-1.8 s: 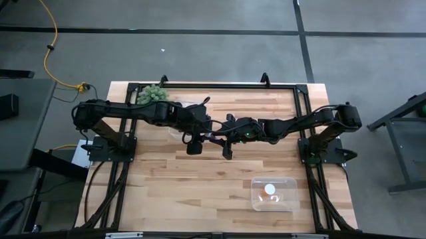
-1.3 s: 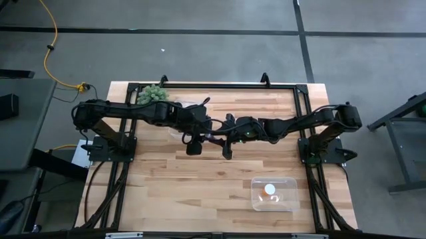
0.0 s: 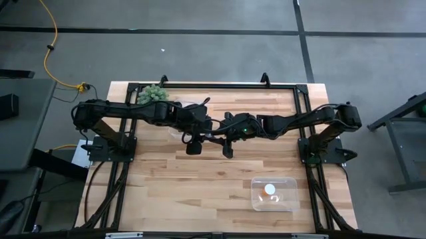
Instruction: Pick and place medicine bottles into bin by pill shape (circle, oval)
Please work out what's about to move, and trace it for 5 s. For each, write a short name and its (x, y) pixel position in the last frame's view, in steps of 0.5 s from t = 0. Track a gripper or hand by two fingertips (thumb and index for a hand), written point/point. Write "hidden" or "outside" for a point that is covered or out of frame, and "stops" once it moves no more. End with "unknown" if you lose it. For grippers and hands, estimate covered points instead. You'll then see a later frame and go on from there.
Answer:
purple medicine bottle with white cap: (207, 136) (207, 136) (207, 136) (207, 135) (207, 135) (207, 132) (204, 127) (201, 124) (200, 122) stops
robot's left gripper: (212, 134)/(211, 140) (212, 134)/(211, 139) (212, 134)/(211, 140) (212, 133)/(211, 140) (212, 133)/(211, 139) (211, 131)/(210, 138) (189, 110)/(190, 117) (197, 126)/(197, 132) (203, 124)/(204, 130) (204, 122)/(204, 128) (204, 123)/(204, 127)
robot's right gripper: (209, 140)/(210, 134) (209, 139)/(210, 134) (209, 139)/(210, 134) (209, 139)/(210, 135) (209, 139)/(210, 135) (209, 138)/(209, 134) (204, 131)/(204, 127) (200, 127)/(200, 122) stops

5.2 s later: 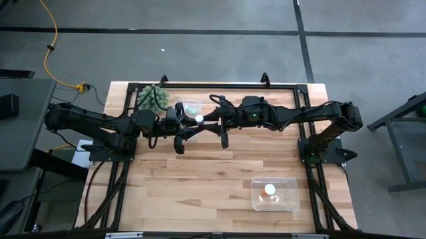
purple medicine bottle with white cap: (200, 121) (202, 124) (208, 134) (212, 139) (212, 139) (212, 139) (212, 138) (212, 138) (216, 133) (243, 162) (271, 192)
robot's left gripper: (204, 123)/(204, 127) (204, 125)/(204, 129) (209, 139)/(210, 143) (211, 141)/(212, 145) (212, 141)/(212, 145) (212, 141)/(212, 145) (212, 140)/(212, 144) (212, 140)/(212, 144) (207, 135)/(208, 141) (192, 125)/(194, 132) (193, 120)/(195, 127)
robot's right gripper: (199, 126)/(199, 121) (207, 125)/(207, 115) (215, 134)/(215, 125) (216, 138)/(216, 128) (212, 143)/(212, 130) (210, 143)/(211, 132) (210, 141)/(211, 134) (211, 141)/(211, 137) (214, 135)/(215, 131) (243, 152)/(243, 148) (275, 190)/(275, 185)

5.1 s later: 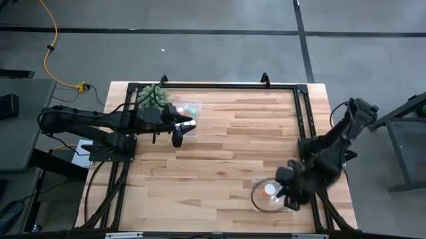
robot's left gripper: (193, 120)/(195, 127) (192, 118)/(195, 125) (192, 118)/(195, 125) (192, 118)/(195, 125) (192, 118)/(195, 125) (190, 122)/(190, 129) (175, 129)/(175, 130) (163, 126)/(163, 126) (161, 135)/(161, 135) (166, 140)/(166, 140) (167, 141)/(167, 141)
robot's right gripper: (280, 192)/(280, 187) (279, 195)/(280, 190) (278, 197)/(280, 193) (277, 198)/(279, 193) (279, 199)/(282, 189) (247, 158)/(248, 152) (229, 132)/(229, 132) (228, 124)/(228, 124) (228, 125)/(228, 125) (229, 127)/(229, 127) (253, 130)/(253, 130)

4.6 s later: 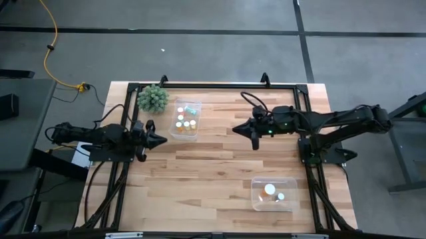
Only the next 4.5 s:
human hand: outside outside outside outside outside outside outside (14, 199)/(27, 199) (11, 202)/(24, 202) (9, 206)/(22, 204)
robot's right gripper: (232, 129)/(232, 129) (257, 130)/(257, 130) (274, 137)/(274, 137) (272, 135)/(272, 135) (267, 136)/(267, 136) stops

